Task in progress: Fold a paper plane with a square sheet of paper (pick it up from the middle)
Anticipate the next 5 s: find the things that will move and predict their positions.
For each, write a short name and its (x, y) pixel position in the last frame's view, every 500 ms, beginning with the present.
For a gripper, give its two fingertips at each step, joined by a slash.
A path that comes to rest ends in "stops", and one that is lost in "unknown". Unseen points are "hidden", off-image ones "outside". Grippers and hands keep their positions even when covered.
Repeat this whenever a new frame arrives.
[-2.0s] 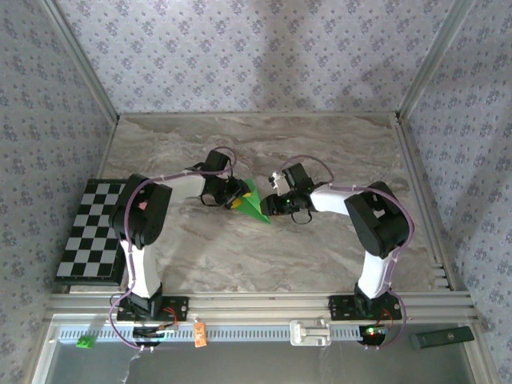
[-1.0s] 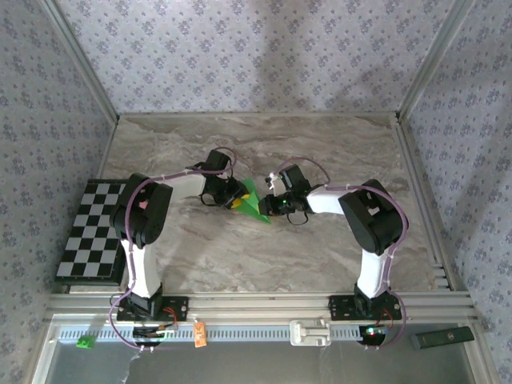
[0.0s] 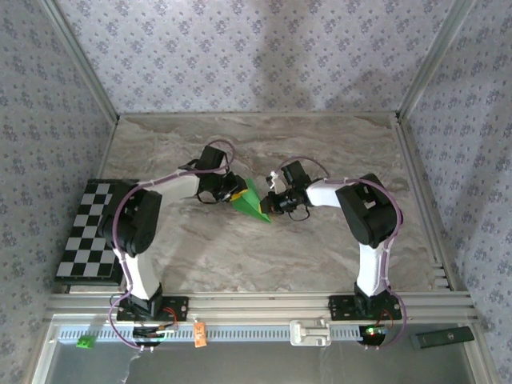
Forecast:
robot's left gripper: (241, 195)/(246, 191) (252, 194)/(253, 193) (253, 199)/(255, 198) (254, 201)/(255, 200) (255, 200)/(257, 199) (255, 201)/(256, 199) (255, 201)/(256, 199) (255, 201)/(256, 199) (254, 199)/(258, 196) stops

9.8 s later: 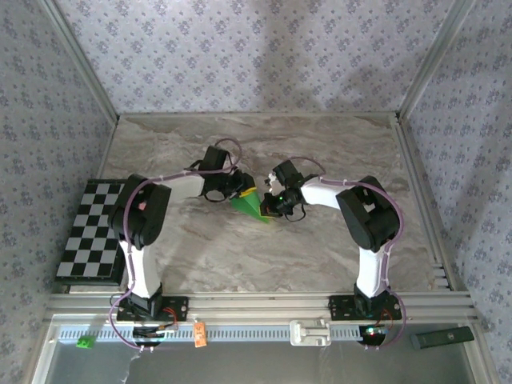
robot's left gripper: (252, 190)/(256, 187) (258, 201)/(258, 201) (258, 206)/(258, 206) (259, 206)/(259, 206) (258, 205)/(259, 205) (256, 200)/(257, 198) (250, 193)/(252, 192) (241, 183)/(242, 182) (225, 170)/(228, 168) (221, 168)/(230, 162) (221, 190)/(231, 180)
robot's right gripper: (263, 214)/(263, 214) (263, 214)/(263, 214) (263, 214)/(263, 214) (263, 214)/(263, 214) (266, 216)/(266, 216) (266, 216)/(266, 216) (268, 215)/(268, 215) (269, 214)/(269, 214) (270, 214)/(270, 214) (264, 184)/(272, 184) (261, 192)/(267, 192)

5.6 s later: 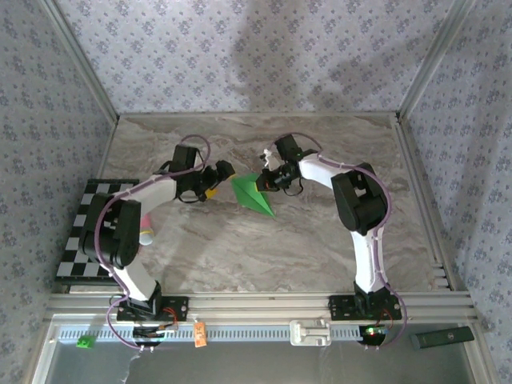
green folded paper: (251, 194) (247, 176) (246, 167) (246, 163) (246, 161) (246, 161) (246, 162) (235, 166) (220, 170) (217, 173) (229, 175)
robot's left gripper: (217, 190)/(233, 174) (238, 184)/(251, 171) (252, 173)/(257, 166) (249, 175)/(254, 166) (251, 166)/(253, 160) (251, 164)/(252, 161) (251, 165)/(251, 164) (236, 169)/(238, 168) (219, 175)/(221, 176) (220, 184)/(221, 184) (223, 187)/(227, 190)
robot's right gripper: (257, 190)/(257, 190) (254, 169)/(254, 169) (252, 162)/(252, 162) (254, 160)/(254, 160) (254, 157)/(255, 158) (255, 157)/(256, 157) (256, 156)/(259, 160) (284, 153)/(294, 157) (310, 161)/(324, 166) (314, 167)/(327, 172) (317, 168)/(330, 173)

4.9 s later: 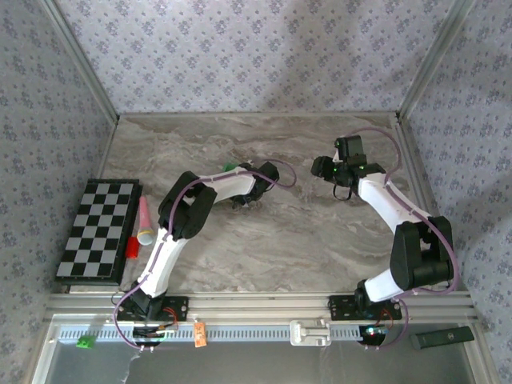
green folded paper: (229, 175) hidden (229, 186) (236, 188) (244, 190) (248, 192) stops
robot's left gripper: (223, 187)/(226, 190) (230, 191)/(237, 194) (239, 192)/(248, 191) (217, 191)/(222, 189) (234, 193)/(238, 190) (235, 191)/(239, 188) (234, 200)/(235, 198) stops
robot's right gripper: (317, 168)/(330, 173) (318, 168)/(331, 174) (314, 167)/(327, 174) (297, 174)/(309, 180) (282, 179)/(294, 186) (277, 180)/(288, 188) (267, 186)/(278, 194) (261, 195)/(269, 202) (257, 195)/(263, 200) (254, 193)/(259, 197) (258, 193)/(258, 193)

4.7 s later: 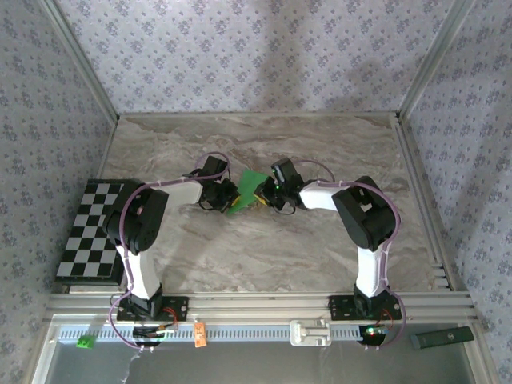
green folded paper: (249, 190) (250, 189) (259, 187) (263, 188) (266, 188) (266, 188) (266, 189) (264, 191) (263, 192) stops
robot's left gripper: (236, 200)/(237, 199) (230, 201)/(236, 195) (229, 194)/(249, 194) (248, 200)/(260, 209) (250, 203)/(258, 210) (255, 203)/(259, 207) (256, 205)/(258, 206) stops
robot's right gripper: (256, 194)/(259, 197) (261, 191)/(261, 191) (269, 189)/(269, 190) (272, 192)/(272, 192) (273, 191)/(273, 191) (273, 192)/(273, 192) (271, 191)/(278, 199) (273, 188)/(283, 200) (284, 180)/(295, 191) (275, 181)/(283, 189) (262, 187)/(267, 191)

